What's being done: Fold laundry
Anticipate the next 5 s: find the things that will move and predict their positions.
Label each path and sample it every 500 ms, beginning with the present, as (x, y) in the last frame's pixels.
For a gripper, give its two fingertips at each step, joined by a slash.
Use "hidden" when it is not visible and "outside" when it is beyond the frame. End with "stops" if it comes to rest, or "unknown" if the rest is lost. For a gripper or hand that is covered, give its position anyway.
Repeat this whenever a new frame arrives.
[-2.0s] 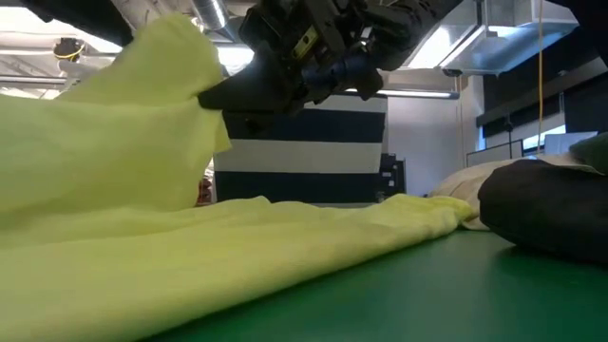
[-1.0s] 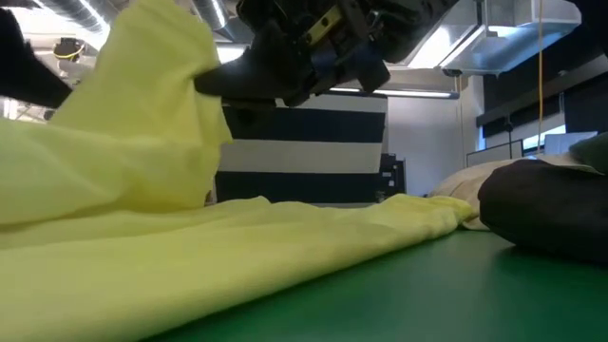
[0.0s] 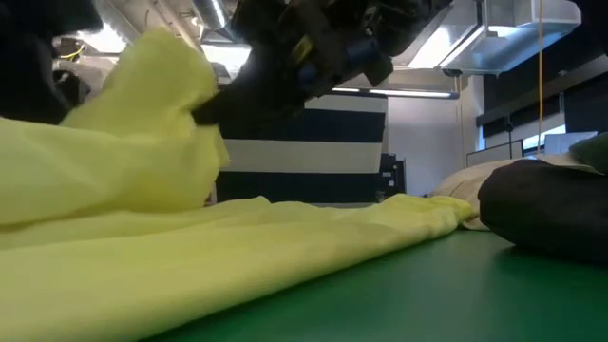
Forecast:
yellow garment: (145, 212) (143, 215) (140, 212) (139, 207) (137, 205) (134, 203) (133, 201) (131, 199) (131, 199) (132, 204) (130, 209)
robot's left gripper: (112, 163)/(99, 161) (166, 93)/(153, 79) (162, 83)/(151, 70) (144, 79)/(130, 67) (154, 63)/(133, 36) (159, 68)/(127, 34) (140, 49)/(110, 12) (161, 84)/(136, 47) (157, 48)/outside (137, 51)/(134, 48) (114, 59)/(114, 59)
robot's right gripper: (197, 115)/(196, 116) (196, 128)/(196, 129) (175, 99)/(175, 99) (164, 82)/(164, 82) (163, 72)/(163, 71) (165, 54)/(165, 53) (163, 53)/(163, 51) (157, 38)/(157, 37) (157, 37)/(157, 36) (172, 53)/(173, 49) (181, 82)/(182, 61)

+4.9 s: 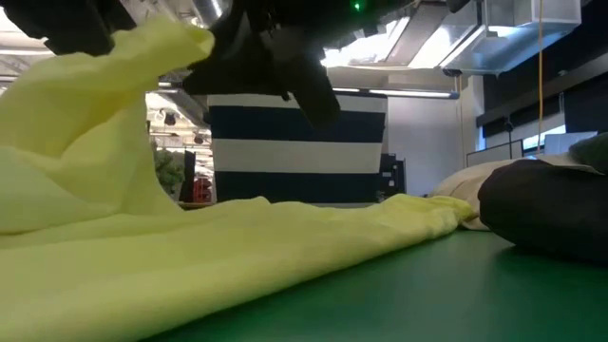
yellow garment: (130, 209) (129, 208) (128, 207) (130, 198) (132, 190) (133, 189) (137, 234) (138, 245) stops
robot's left gripper: (116, 60)/(115, 60) (115, 59)/(114, 59) (96, 59)/(96, 59) (78, 43)/(72, 36) outside outside outside outside outside outside outside
robot's right gripper: (189, 86)/(190, 65) (158, 48)/(159, 41) (177, 78)/(177, 78) (205, 111)/(205, 111) (231, 43)/(231, 43) (239, 66)/(239, 66) (245, 86)/(245, 86) (270, 119)/(270, 119) (289, 136)/(289, 136) (305, 105)/(305, 105) (355, 223)/(355, 223)

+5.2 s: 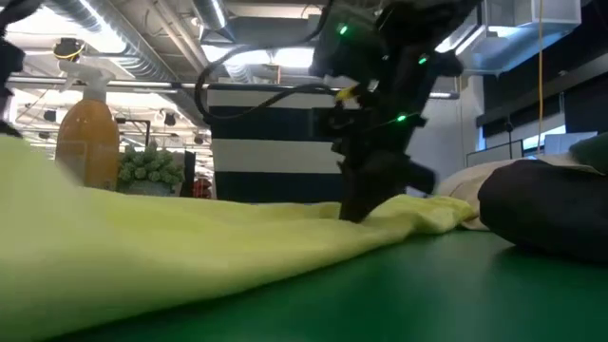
yellow garment: (133, 245) (154, 228) (166, 223) (166, 223) (168, 222) (176, 214) (176, 214) (180, 212) stops
robot's left gripper: outside outside outside outside outside (107, 208)/(62, 217) (121, 209)/(81, 219) (131, 207)/(95, 217) (177, 201)/(156, 209) (52, 101)/outside outside
robot's right gripper: (346, 233)/(346, 233) (326, 210)/(326, 210) (330, 129)/(330, 129) outside (506, 6)/(375, 14) (466, 61)/(356, 51) (450, 275)/(344, 192) (455, 281)/(345, 192) (360, 318)/(292, 231) (331, 298)/(294, 247) (324, 295)/(292, 246)

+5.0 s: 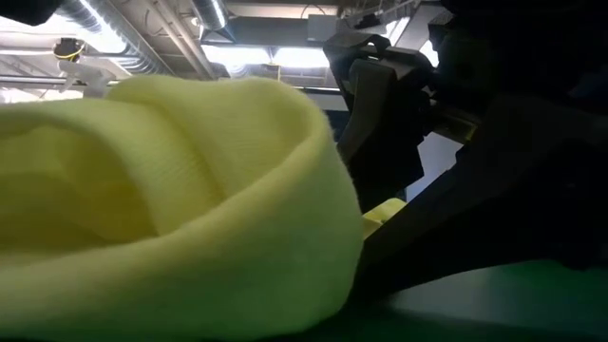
yellow garment: (181, 209) (181, 209) (182, 204) (183, 195) (184, 154) (176, 139) (176, 147) (177, 162) (181, 166) (190, 176) (204, 184)
robot's left gripper: outside (30, 102)/outside (134, 141)/outside (114, 225)/(26, 280) (111, 86)/(108, 87) (33, 31)/(31, 31) outside outside outside (105, 18)/(105, 18) (172, 56)/(172, 56)
robot's right gripper: (324, 295)/(292, 246) (325, 296)/(292, 247) (325, 296)/(292, 248) (325, 296)/(293, 248) (334, 298)/(306, 253) (328, 262)/(310, 225) (357, 227)/(356, 225) (375, 227)/(374, 226) (377, 217)/(377, 217) (383, 198)/(382, 196) (387, 66)/(378, 59)

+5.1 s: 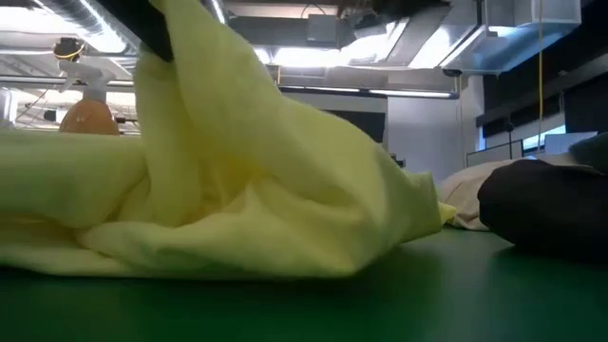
yellow garment: (207, 185) (219, 193) (219, 195) (219, 197) (220, 195) (218, 195) (223, 197) (233, 197) (237, 198) (232, 200) (221, 202)
robot's left gripper: (181, 58)/(181, 58) (249, 82)/(249, 82) (283, 98)/(283, 98) (261, 114)/(261, 114) (257, 108)/(257, 108) (258, 86)/(258, 86) (214, 85)/(203, 81) (70, 89)/(8, 72) outside outside outside
robot's right gripper: (386, 30)/(375, 24) outside (253, 62)/(243, 52) (307, 119)/(290, 100) (324, 110)/(304, 89) (325, 154)/(304, 120) (371, 219)/(340, 176) (477, 221)/(400, 169) (520, 189)/(442, 146) (474, 246)/(407, 190) (384, 283)/(359, 239)

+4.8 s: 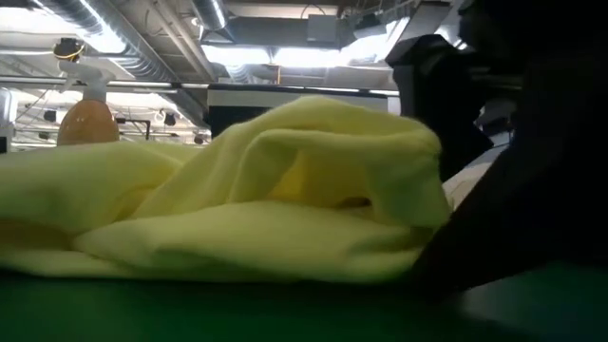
yellow garment: (226, 201) (224, 196) (260, 164) (304, 152) (309, 138) (299, 147) (304, 173) (309, 199) (315, 210) stops
robot's left gripper: outside outside outside outside outside outside (187, 72)/(187, 72) (230, 141)/(230, 141) (246, 104)/(247, 109) (217, 105)/(207, 102) (227, 203)/(221, 213)
robot's right gripper: (405, 280)/(365, 219) (375, 266)/(372, 262) (450, 72)/(448, 72) outside outside outside (399, 146)/(399, 145) (408, 199)/(408, 199) (417, 163)/(422, 155) (380, 96)/(380, 103) (367, 209)/(367, 209)

